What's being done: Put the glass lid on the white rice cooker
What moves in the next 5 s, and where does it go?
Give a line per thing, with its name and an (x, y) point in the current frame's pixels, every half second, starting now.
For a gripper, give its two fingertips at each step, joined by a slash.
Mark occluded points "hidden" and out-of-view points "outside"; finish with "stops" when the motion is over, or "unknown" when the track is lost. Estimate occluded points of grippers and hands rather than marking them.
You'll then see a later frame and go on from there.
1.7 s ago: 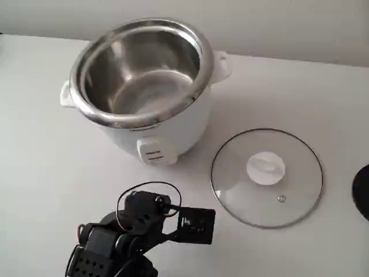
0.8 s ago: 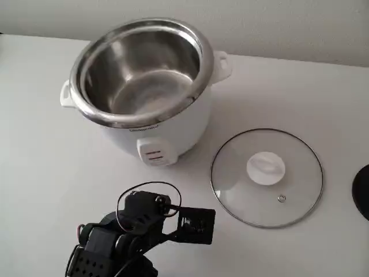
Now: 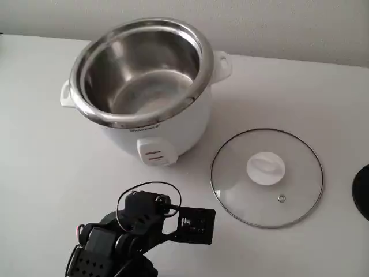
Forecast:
glass lid with white knob: (267, 178) (267, 178) (267, 178) (267, 178) (267, 178) (277, 177) (298, 156) (302, 127) (273, 83) (205, 64) (147, 62)
gripper: (169, 204)/(169, 204) (170, 204)/(171, 200) (226, 185)/(230, 160) (256, 172)/(262, 146) (278, 154)/(281, 142) (284, 148)/(285, 148) (303, 118)/(303, 118) (316, 79)/(316, 79) (297, 9)/(297, 9) (191, 5)/(191, 5) (132, 12)/(132, 12)

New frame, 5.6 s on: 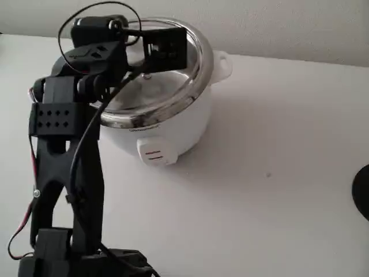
glass lid with white knob: (137, 67) (138, 69) (140, 70) (142, 68) (142, 63) (145, 59) (149, 59) stops
gripper: (122, 18)/(122, 18) (127, 27)/(127, 27) (129, 26)/(129, 26) (129, 25)/(129, 24) (131, 22)/(131, 22) (139, 25)/(137, 13) (146, 56)/(142, 36) (147, 59)/(143, 39) (139, 62)/(139, 62) (178, 169)/(178, 168) (182, 222)/(182, 222)

